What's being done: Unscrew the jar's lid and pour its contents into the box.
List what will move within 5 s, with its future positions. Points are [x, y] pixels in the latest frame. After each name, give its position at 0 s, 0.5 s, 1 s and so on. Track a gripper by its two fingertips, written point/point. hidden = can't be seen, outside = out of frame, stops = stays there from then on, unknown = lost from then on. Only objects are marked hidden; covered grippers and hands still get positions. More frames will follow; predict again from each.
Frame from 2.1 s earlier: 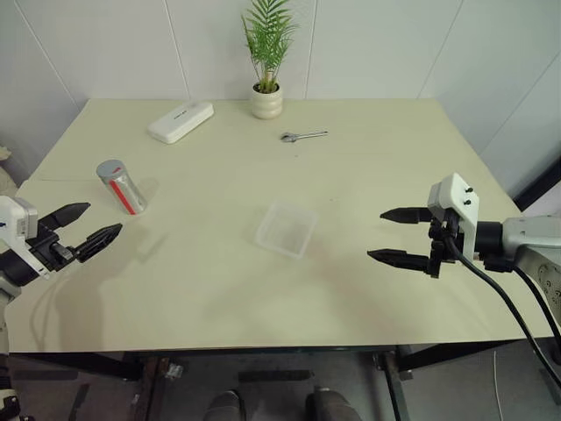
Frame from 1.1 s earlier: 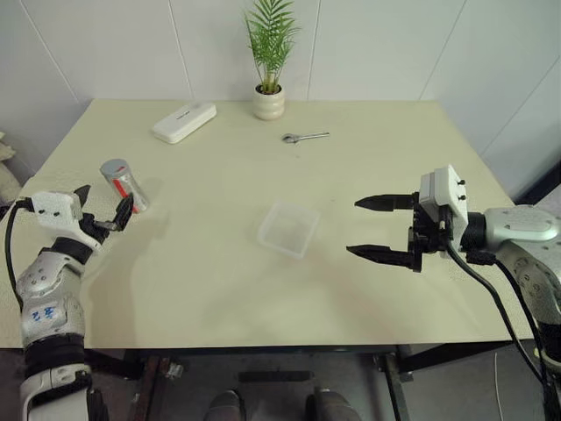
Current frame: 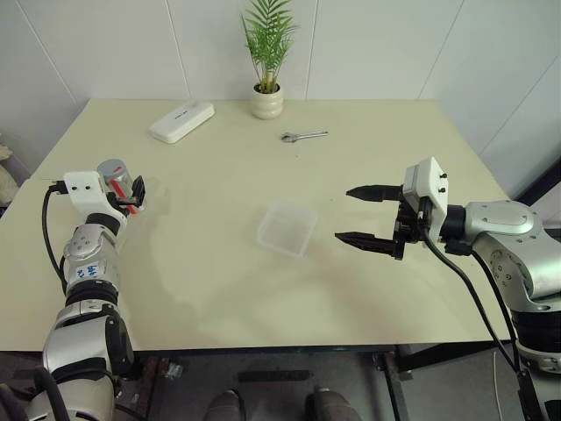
silver jar with red stripe: [124, 189] [127, 186] [142, 187] [202, 200] [242, 214] [260, 218] [264, 218] [266, 218] [266, 219] [269, 220] [271, 221]
gray lid with red arrow: [110, 168] [114, 166] [132, 166] [194, 179] [237, 190] [258, 194] [263, 193] [265, 195] [266, 196] [268, 196] [271, 195]
left gripper: [98, 174]/[140, 176] [103, 175]/[137, 176] [122, 179]/[146, 181] [186, 186]/[203, 199] [230, 195]/[240, 215] [250, 198]/[257, 218] [253, 198]/[260, 219] [256, 199]/[262, 220] [257, 199]/[264, 220] [259, 198]/[266, 221] [262, 197]/[268, 221]
right gripper: [345, 193]/[335, 234] [343, 195]/[333, 237] [342, 193]/[330, 235] [331, 180]/[312, 220] [293, 165]/[261, 199] [281, 164]/[243, 195] [276, 170]/[239, 198] [273, 175]/[241, 201] [270, 179]/[247, 200] [271, 178]/[251, 202] [271, 176]/[254, 204]

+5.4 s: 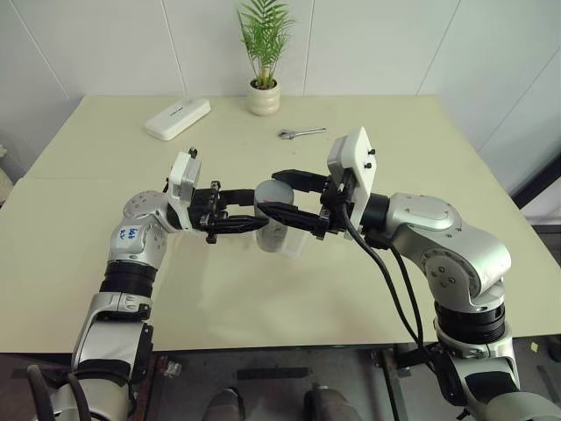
silver jar with red stripe: [273, 221] [272, 223] [272, 225] [273, 226] [271, 230] [259, 228] [252, 227] [261, 221] stops
gray lid with red arrow: [273, 195] [270, 197] [270, 200] [273, 202] [270, 205] [257, 203] [249, 202] [259, 195] stops
left gripper: [264, 196]/[269, 222] [262, 200]/[268, 223] [261, 201]/[267, 225] [263, 203]/[268, 227] [259, 206]/[265, 232] [248, 205]/[254, 230] [241, 204]/[247, 229] [251, 198]/[257, 222] stops
right gripper: [272, 175]/[257, 205] [245, 180]/[231, 230] [240, 175]/[220, 225] [246, 175]/[230, 220] [248, 175]/[232, 218] [282, 169]/[264, 211] [306, 162]/[284, 203] [255, 158]/[233, 203] [244, 162]/[225, 206] [252, 163]/[232, 207] [260, 165]/[240, 207]

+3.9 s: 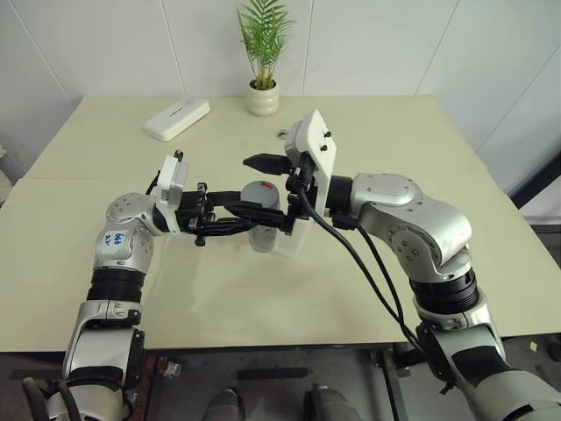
right gripper: [243, 161]/[224, 206] [251, 163]/[231, 206] [258, 165]/[238, 207] [269, 166]/[247, 208] [284, 169]/[261, 209] [289, 166]/[264, 205] [267, 156]/[243, 197] [250, 164]/[230, 204] [241, 169]/[229, 211] [242, 164]/[229, 207] [258, 165]/[246, 208]

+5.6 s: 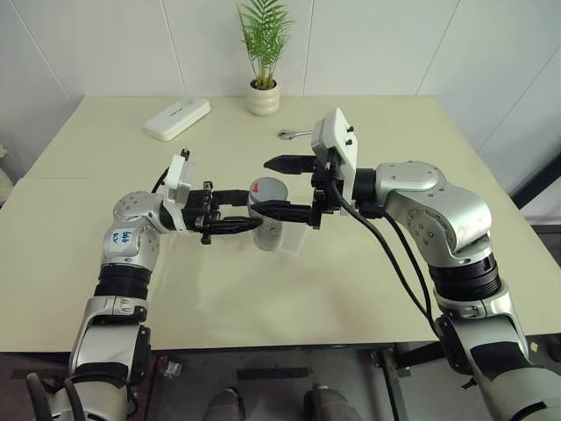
silver jar with red stripe: [268, 219] [268, 219] [252, 215] [223, 193] [224, 182] [246, 182] [269, 182] [292, 180] [298, 173] [316, 161] [276, 152]
gray lid with red arrow: [268, 192] [270, 181] [312, 160] [352, 214] [363, 236] [367, 239] [371, 241] stops
left gripper: [259, 197]/[263, 222] [259, 198]/[263, 222] [244, 197]/[249, 220] [215, 176]/[223, 197] [217, 167]/[224, 187] [248, 170]/[249, 191] [279, 174]/[274, 194] [299, 189]/[293, 190] [302, 187]/[296, 188] [316, 179]/[309, 181] [274, 150]/[279, 163]
right gripper: [263, 165]/[250, 206] [263, 161]/[252, 193] [309, 144]/[294, 168] [353, 202]/[335, 217] [366, 224]/[348, 239] [375, 219]/[357, 248] [385, 213]/[366, 257] [389, 211]/[365, 252] [387, 205]/[361, 245] [382, 201]/[359, 240] [382, 202]/[359, 241]

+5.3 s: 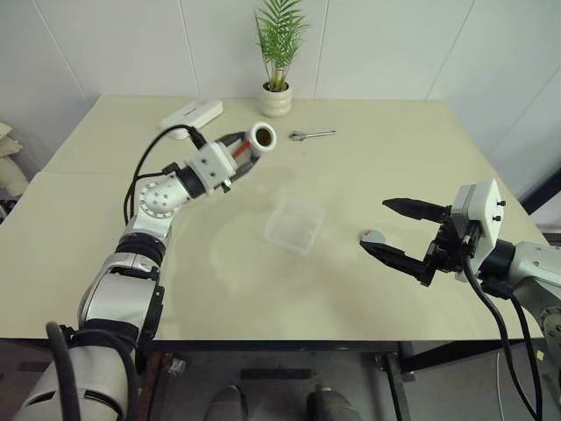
silver jar with red stripe: [252, 146] [238, 144] [234, 151] [277, 158] [307, 157] [303, 144] [276, 145] [253, 171] [234, 194] [230, 200] [228, 201]
gray lid with red arrow: [373, 239] [370, 238] [369, 237] [369, 236] [369, 236] [368, 236] [367, 235] [366, 235] [364, 234] stops
small brown nut: hidden hidden hidden hidden [305, 237] [301, 239] [297, 241] [296, 241] [295, 240] stops
left gripper: [250, 133]/[261, 152] [236, 131]/[245, 150] [240, 141]/[241, 158] [285, 161]/[281, 170] [313, 170]/[308, 174] [310, 156]/[305, 163] [282, 145]/[279, 162] [249, 165]/[257, 178] [223, 182]/[239, 193] [218, 184]/[241, 202] [209, 196]/[228, 222]
right gripper: [382, 203]/[359, 242] [383, 199]/[361, 240] [384, 195]/[364, 236] [383, 197]/[364, 237] [384, 200]/[362, 240] [383, 199]/[362, 238] [382, 199]/[362, 240] [383, 200]/[366, 241] [383, 200]/[368, 242] [383, 201]/[369, 243] [387, 200]/[374, 243]

